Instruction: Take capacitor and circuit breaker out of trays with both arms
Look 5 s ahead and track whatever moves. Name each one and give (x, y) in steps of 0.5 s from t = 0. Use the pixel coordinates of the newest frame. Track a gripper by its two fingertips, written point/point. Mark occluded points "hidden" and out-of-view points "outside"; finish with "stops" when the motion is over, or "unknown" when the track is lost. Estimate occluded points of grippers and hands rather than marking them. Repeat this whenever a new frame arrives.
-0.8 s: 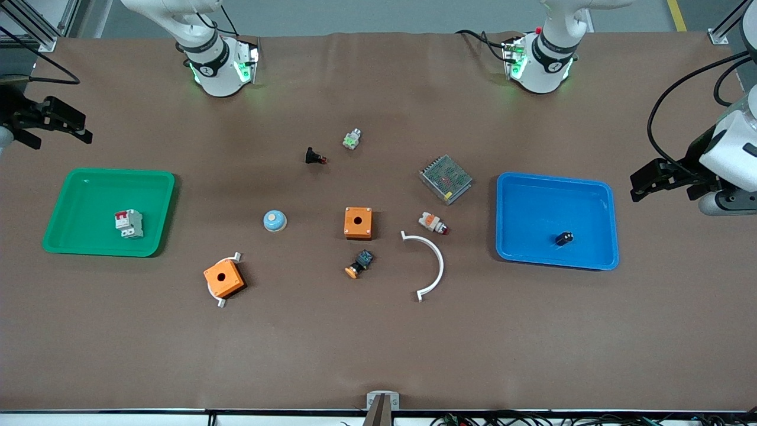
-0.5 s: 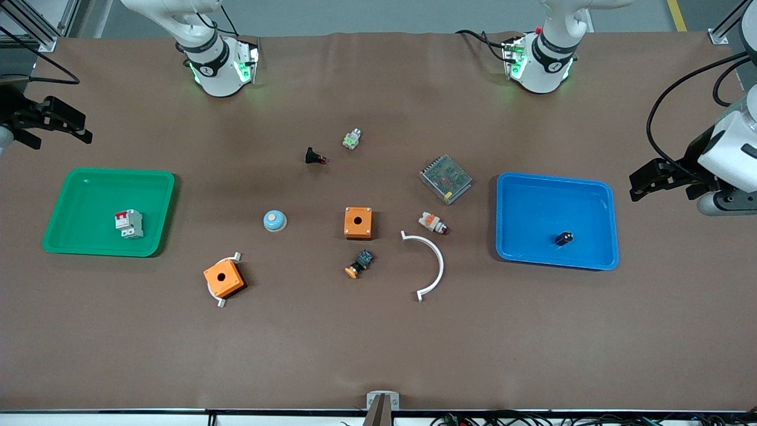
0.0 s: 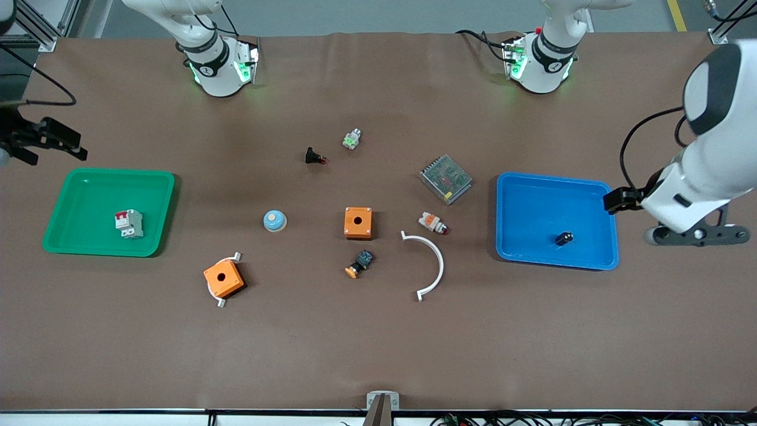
white and red circuit breaker: (129, 224) (129, 224) (129, 224) (129, 224) (129, 224) (129, 224) (129, 224) (119, 220) (157, 217) (212, 215) (271, 221)
small black capacitor: (564, 239) (564, 239) (564, 239) (564, 239) (564, 239) (518, 250) (472, 261) (421, 269) (406, 268) stops
robot's left gripper: (612, 211)/(660, 209) (591, 234)/(629, 236) (560, 243)/(592, 246) (550, 235)/(579, 237) (558, 236)/(570, 237) (542, 253)/(554, 253) (472, 260)/(484, 257) (421, 273)/(431, 267) (396, 267)/(404, 261) (398, 270)/(407, 262) (397, 275)/(412, 262)
robot's right gripper: (40, 161)/(85, 156) (44, 193)/(87, 188) (64, 214)/(101, 206) (88, 228)/(122, 216) (105, 232)/(134, 220) (108, 227)/(134, 217) (116, 223)/(132, 217) (110, 218)/(123, 213) (118, 209)/(133, 204) (205, 208)/(220, 207) (264, 216)/(278, 217)

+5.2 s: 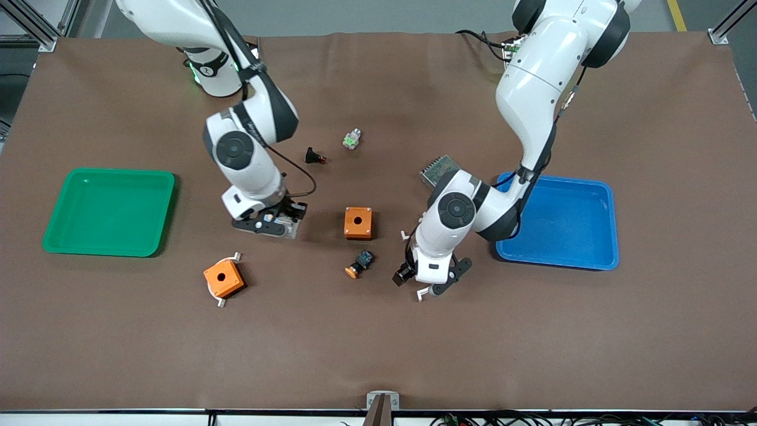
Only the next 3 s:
white and red circuit breaker: (287, 224) (305, 235) stops
robot's left gripper: (399, 282)/(418, 266) (444, 302)/(471, 282) (551, 280)/(588, 270) (616, 242)/(663, 240) (629, 192)/(678, 191) (632, 188)/(681, 186) (635, 189)/(685, 189)
robot's right gripper: (282, 217)/(295, 219) (299, 226)/(311, 229) (288, 229)/(314, 235) (253, 216)/(289, 225) (140, 192)/(183, 195) (47, 166)/(93, 167) (47, 148)/(93, 148)

